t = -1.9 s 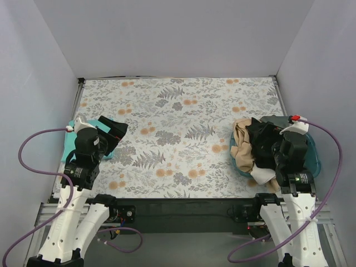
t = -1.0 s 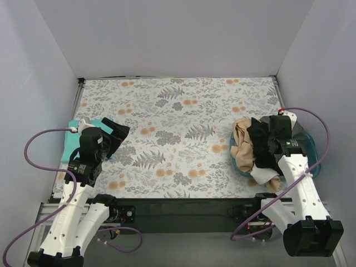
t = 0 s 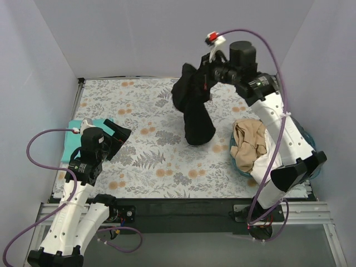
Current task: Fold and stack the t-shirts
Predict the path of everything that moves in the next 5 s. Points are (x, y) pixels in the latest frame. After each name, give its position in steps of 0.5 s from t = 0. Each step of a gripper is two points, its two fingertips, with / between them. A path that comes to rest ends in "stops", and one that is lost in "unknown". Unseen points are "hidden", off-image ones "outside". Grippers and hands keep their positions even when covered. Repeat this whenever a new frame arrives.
black t-shirt: (194, 103) (191, 137) (190, 154) (190, 154) (191, 154) (185, 154) (176, 154) (185, 131) (186, 130) (182, 115) (179, 118)
robot's left gripper: (119, 145)/(130, 130) (122, 150)/(134, 134) (136, 164)/(149, 150) (146, 164)/(160, 153) (163, 157)/(164, 156) (153, 154)/(154, 154) (145, 155)/(146, 154) (129, 111)/(130, 110) (119, 91)/(119, 90) (96, 78)/(96, 78) (97, 75)/(98, 74)
robot's right gripper: (190, 77)/(190, 77) (202, 145)/(217, 137) (187, 160)/(203, 149) (195, 157)/(213, 151) (200, 159)/(219, 153) (192, 158)/(207, 152) (197, 150)/(197, 150) (221, 115)/(221, 115) (226, 96)/(226, 96) (249, 87)/(249, 87) (236, 72)/(236, 72)

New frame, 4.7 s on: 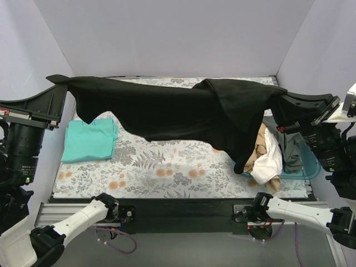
black t-shirt: (179, 111) (179, 124) (179, 132) (179, 131) (178, 128) (179, 123) (182, 122) (182, 122) (182, 122) (182, 122) (179, 123)
robot's left gripper: (68, 79)/(69, 79) (115, 98)/(122, 91) (116, 120)/(130, 106) (141, 130)/(156, 120) (152, 142)/(167, 133) (177, 152)/(192, 144) (189, 149)/(206, 143) (127, 159)/(140, 144) (124, 155)/(131, 147) (130, 145)/(132, 143) (123, 155)/(124, 154)
robot's right gripper: (263, 85)/(263, 85) (211, 72)/(212, 72) (187, 104)/(204, 98) (190, 162)/(206, 156) (193, 151)/(210, 147) (196, 123)/(211, 121) (197, 103)/(212, 101) (205, 123)/(222, 121) (208, 138)/(224, 135) (210, 139)/(226, 136) (204, 144)/(220, 140)

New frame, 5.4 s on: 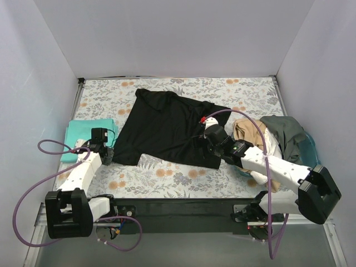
black t-shirt: (170, 127) (170, 127) (170, 127) (170, 127) (164, 121) (151, 120) (146, 130) (149, 145) (159, 149) (166, 142) (169, 140)
robot's left gripper: (109, 159)/(110, 158) (110, 156)/(110, 155) (111, 156)/(111, 155) (112, 156)/(112, 155) (107, 126)/(108, 125) (74, 78)/(74, 77) (32, 67)/(32, 66) (57, 67)/(58, 66) (103, 88)/(103, 87) (111, 88)/(112, 87) (120, 86)/(120, 85)
robot's right gripper: (193, 154)/(210, 148) (207, 169)/(222, 167) (210, 167)/(218, 166) (213, 164)/(213, 164) (217, 139)/(217, 139) (230, 103)/(230, 103) (252, 100)/(252, 100) (245, 100)/(245, 100) (229, 106)/(229, 106) (228, 98)/(228, 98) (225, 90)/(225, 90)

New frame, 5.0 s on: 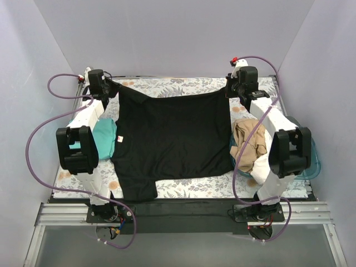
black t-shirt: (169, 140) (169, 139) (169, 140) (171, 143) (170, 147) (170, 148) (170, 149) (169, 148) (169, 141) (169, 131) (169, 131)
robot's left gripper: (120, 86)/(121, 85) (125, 87)/(125, 86) (128, 95)/(128, 94) (127, 110)/(128, 109) (127, 127)/(127, 127) (129, 142)/(131, 139) (125, 143)/(133, 127) (129, 135)/(140, 121) (130, 119)/(140, 107) (129, 112)/(140, 100) (129, 126)/(143, 114)
robot's right gripper: (224, 89)/(224, 89) (220, 89)/(220, 89) (220, 93)/(220, 93) (223, 92)/(223, 92) (225, 103)/(225, 103) (225, 116)/(228, 115) (220, 111)/(233, 108) (203, 112)/(217, 110) (207, 107)/(221, 108) (207, 100)/(221, 101) (217, 103)/(234, 104)

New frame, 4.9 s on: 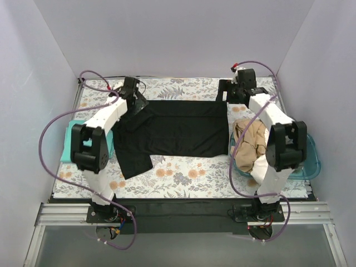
black t-shirt: (169, 131) (169, 131) (169, 131) (169, 131) (169, 131) (169, 131) (169, 130) (169, 130) (169, 127) (170, 123) (170, 120)
robot's left gripper: (129, 120)/(143, 108) (122, 168)/(134, 152) (123, 187)/(133, 171) (124, 181)/(130, 171) (125, 171)/(126, 170) (126, 163)/(126, 162) (127, 160)/(127, 159) (127, 155)/(128, 154) (130, 141)/(131, 140) (131, 123)/(132, 123) (127, 114)/(127, 113)
robot's right gripper: (216, 100)/(232, 101) (213, 138)/(229, 137) (215, 142)/(231, 143) (215, 142)/(231, 143) (206, 154)/(222, 150) (212, 161)/(225, 149) (217, 157)/(225, 148) (222, 153)/(222, 152) (219, 145)/(219, 145) (218, 131)/(218, 131) (217, 122)/(217, 122)

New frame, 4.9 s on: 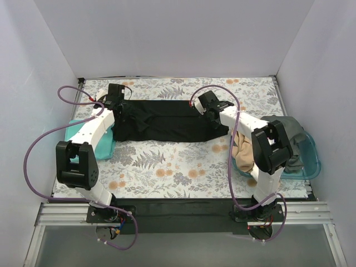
black t-shirt: (170, 121) (170, 119) (171, 118) (171, 118) (171, 118) (171, 117) (172, 116) (172, 116) (173, 113) (177, 117) (177, 122)
robot's left gripper: (127, 114)/(128, 113) (127, 108)/(127, 107) (130, 103)/(133, 99) (128, 116)/(136, 106) (135, 120)/(143, 109) (139, 110)/(148, 99) (146, 102)/(155, 90) (143, 111)/(156, 100) (133, 119)/(145, 107) (149, 96)/(159, 84) (163, 95)/(173, 84)
robot's right gripper: (217, 123)/(217, 123) (219, 118)/(219, 118) (218, 115)/(222, 110) (214, 113)/(230, 104) (208, 132)/(224, 126) (211, 129)/(228, 123) (214, 128)/(231, 122) (202, 112)/(218, 107) (198, 126)/(212, 123) (178, 176)/(191, 167) (153, 202)/(162, 187)

